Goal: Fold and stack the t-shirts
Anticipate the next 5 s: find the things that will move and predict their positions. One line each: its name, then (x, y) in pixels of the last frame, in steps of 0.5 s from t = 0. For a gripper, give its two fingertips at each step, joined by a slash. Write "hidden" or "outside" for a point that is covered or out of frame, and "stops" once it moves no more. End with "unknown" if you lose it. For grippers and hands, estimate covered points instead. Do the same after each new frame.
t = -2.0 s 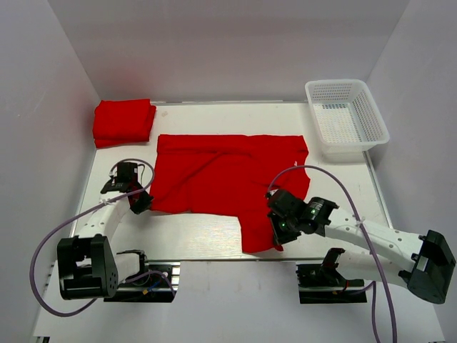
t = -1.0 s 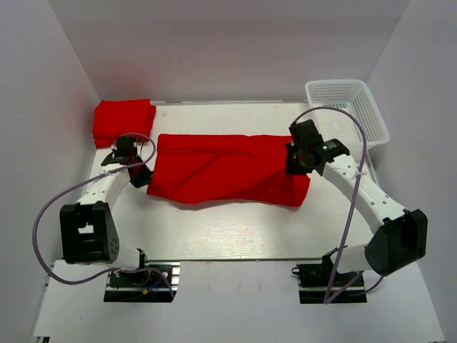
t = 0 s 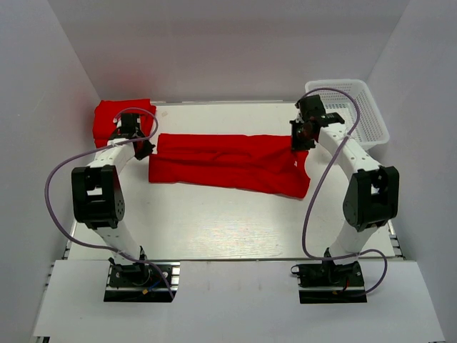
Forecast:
red t-shirt: (231, 161) (231, 161) (231, 161) (231, 161) (230, 161) (229, 163) (222, 160) (214, 181) stops
robot's left gripper: (149, 153)/(149, 153) (154, 155)/(154, 155) (147, 155)/(164, 144) (153, 147)/(171, 139) (169, 169)/(187, 163) (165, 189)/(183, 181) (189, 212)/(205, 204) (222, 242)/(241, 238) (230, 220)/(252, 223) (179, 184)/(205, 180) (151, 177)/(172, 165)
robot's right gripper: (293, 150)/(293, 150) (288, 140)/(288, 140) (277, 139)/(290, 138) (276, 149)/(295, 148) (273, 171)/(292, 173) (271, 160)/(289, 163) (250, 130)/(264, 134) (226, 119)/(237, 123) (230, 115)/(243, 119) (243, 96)/(262, 98) (217, 155)/(237, 153)

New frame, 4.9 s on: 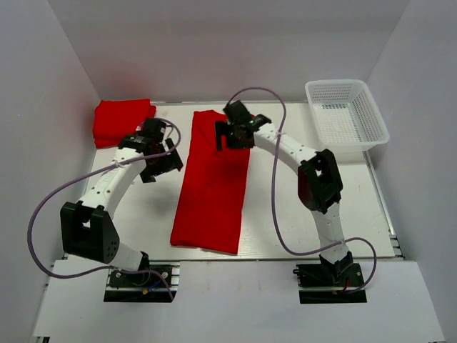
red t-shirt: (214, 183) (214, 183) (218, 179) (236, 167) (242, 162) (242, 161) (242, 161) (243, 161) (245, 161) (247, 163) (244, 169)
robot's left gripper: (155, 180)/(178, 170) (151, 188)/(171, 177) (150, 190)/(170, 178) (152, 195)/(172, 184) (167, 185)/(186, 178) (191, 197)/(212, 197) (189, 205)/(210, 207) (197, 206)/(208, 207) (215, 210)/(215, 210) (218, 217)/(218, 217) (216, 223)/(216, 223)
robot's right gripper: (219, 148)/(239, 147) (206, 158)/(227, 159) (208, 159)/(227, 160) (235, 144)/(254, 145) (236, 140)/(255, 137) (266, 163)/(289, 163) (272, 196)/(294, 198) (265, 203)/(287, 206) (265, 211)/(288, 214) (267, 218)/(286, 221) (274, 223)/(274, 223)

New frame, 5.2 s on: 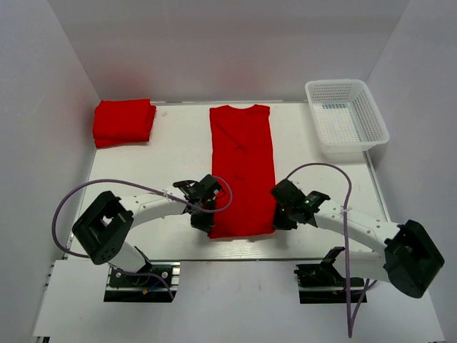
red t-shirt: (242, 172) (242, 162) (243, 153) (243, 150) (243, 148) (243, 148) (243, 148) (243, 148) (242, 147) stops
robot's left gripper: (210, 231)/(210, 231) (219, 208)/(219, 208) (218, 171)/(218, 171) (216, 155)/(216, 155) (213, 152)/(219, 152) (192, 145)/(214, 144) (187, 181)/(209, 181) (184, 187)/(206, 185) (181, 190)/(203, 188) (187, 182)/(209, 181) (197, 179)/(217, 179)
robot's right gripper: (274, 226)/(274, 226) (272, 206)/(272, 206) (272, 176)/(272, 176) (270, 160)/(270, 160) (262, 155)/(272, 155) (259, 148)/(279, 148) (239, 167)/(256, 164) (230, 162)/(247, 159) (228, 150)/(245, 147) (246, 144)/(266, 143) (270, 174)/(291, 176)

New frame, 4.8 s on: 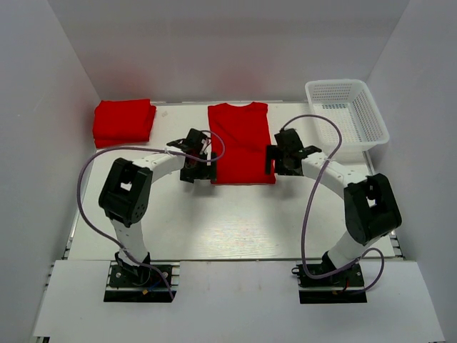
red t-shirt: (241, 144) (241, 144) (242, 144) (242, 144) (242, 152) (242, 163) (240, 156) (238, 148) (235, 146) stops
robot's left gripper: (194, 181)/(215, 181) (207, 178)/(218, 179) (222, 178)/(222, 178) (222, 178)/(222, 178) (218, 185)/(218, 185) (211, 199)/(211, 199) (215, 157)/(215, 157) (208, 134)/(208, 134) (209, 124)/(209, 124) (206, 123)/(216, 123) (199, 123)/(218, 124)
robot's right gripper: (268, 171)/(290, 172) (270, 177)/(290, 178) (268, 178)/(287, 180) (272, 183)/(277, 184) (276, 188)/(276, 188) (283, 198)/(283, 198) (278, 165)/(278, 165) (273, 128)/(273, 128) (271, 124)/(271, 124) (269, 126)/(270, 126) (263, 123)/(282, 124)

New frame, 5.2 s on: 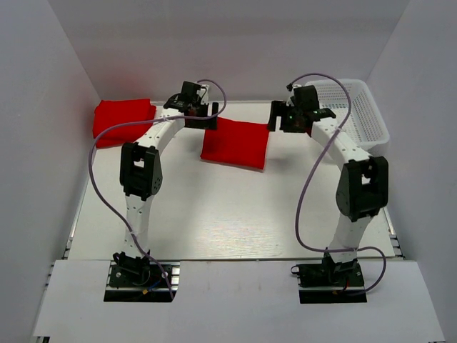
red t-shirt: (235, 144) (235, 144) (235, 144) (234, 143) (224, 138) (197, 121) (165, 111) (139, 102) (125, 105) (121, 112) (120, 115)
robot's left gripper: (197, 127)/(216, 129) (198, 136)/(217, 139) (201, 137)/(217, 140) (213, 139)/(213, 139) (206, 128)/(206, 128) (184, 104)/(184, 104) (157, 91)/(157, 91) (131, 86)/(131, 86) (105, 91)/(105, 91) (95, 102)/(95, 102) (77, 99)/(101, 97)
robot's right gripper: (268, 128)/(288, 129) (272, 141)/(292, 142) (273, 141)/(293, 142) (276, 142)/(296, 143) (279, 146)/(301, 147) (282, 145)/(303, 146) (281, 146)/(302, 148) (279, 149)/(300, 151) (273, 147)/(293, 149) (267, 148)/(287, 149) (265, 148)/(285, 148)

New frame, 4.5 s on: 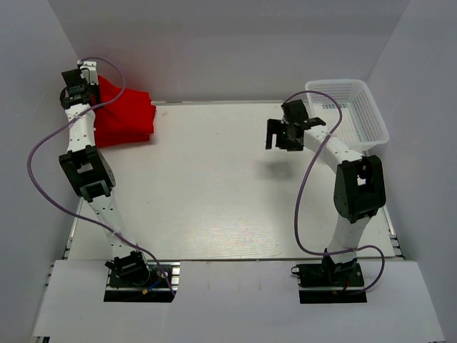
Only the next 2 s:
robot's left gripper: (96, 102)/(96, 102) (78, 101)/(101, 99) (101, 94)/(124, 91) (159, 137)/(182, 135) (164, 146)/(188, 144)
robot's right gripper: (267, 148)/(288, 149) (265, 147)/(285, 148) (265, 145)/(286, 147) (279, 155)/(301, 157) (283, 157)/(306, 159)

